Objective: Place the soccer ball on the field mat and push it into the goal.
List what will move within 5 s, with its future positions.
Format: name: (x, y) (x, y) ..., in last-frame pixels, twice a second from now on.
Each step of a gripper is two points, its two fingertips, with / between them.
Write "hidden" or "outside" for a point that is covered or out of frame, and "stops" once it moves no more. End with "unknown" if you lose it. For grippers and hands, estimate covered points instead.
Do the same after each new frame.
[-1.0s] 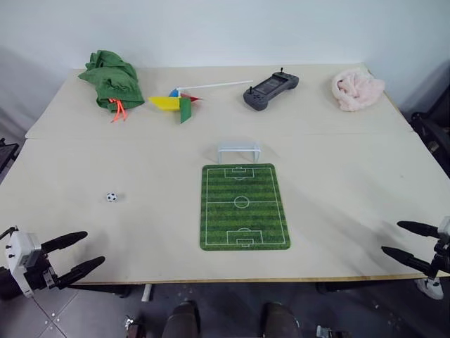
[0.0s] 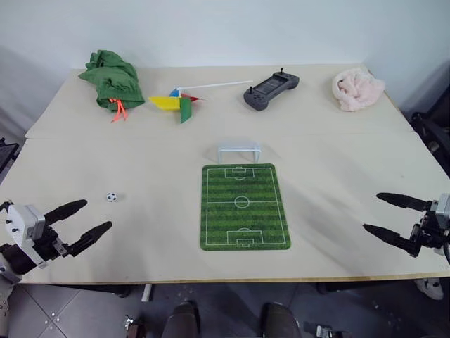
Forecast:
small black and white soccer ball: (112, 197) (117, 194) (120, 194) (124, 194) (178, 181) (236, 203) (263, 231) (258, 238) (257, 235) (253, 234) (251, 233)
left gripper: (87, 201)/(112, 223) (94, 196)/(122, 208) (110, 184)/(135, 196) (129, 188)/(137, 193) (186, 176)/(190, 185) (244, 199)/(247, 211) (272, 227)/(274, 240) (267, 233)/(270, 246) (266, 229)/(268, 246) (263, 220)/(267, 253) (255, 217)/(258, 246)
right gripper: (376, 195)/(364, 225) (373, 229)/(363, 265) (377, 228)/(368, 266) (382, 230)/(373, 268) (387, 230)/(377, 269) (386, 242)/(376, 280) (404, 255)/(390, 291) (408, 260)/(390, 294) (406, 260)/(388, 295) (405, 258)/(387, 291) (404, 251)/(385, 282)

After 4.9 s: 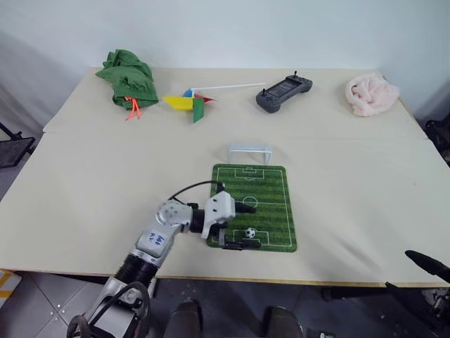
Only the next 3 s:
small black and white soccer ball: (250, 232) (252, 233) (251, 228) (255, 199) (253, 158) (252, 149) (250, 148)
left gripper: (256, 211)/(261, 245) (249, 242)/(249, 252) (253, 244)/(253, 249) (256, 209)/(257, 211) (238, 174)/(238, 177) (200, 169)/(206, 185) (155, 192)/(166, 217)
right gripper: (405, 252)/(386, 283) (401, 246)/(383, 277) (394, 247)/(378, 278) (402, 249)/(383, 279) (409, 236)/(388, 264) (413, 207)/(394, 233) (403, 198)/(387, 223)

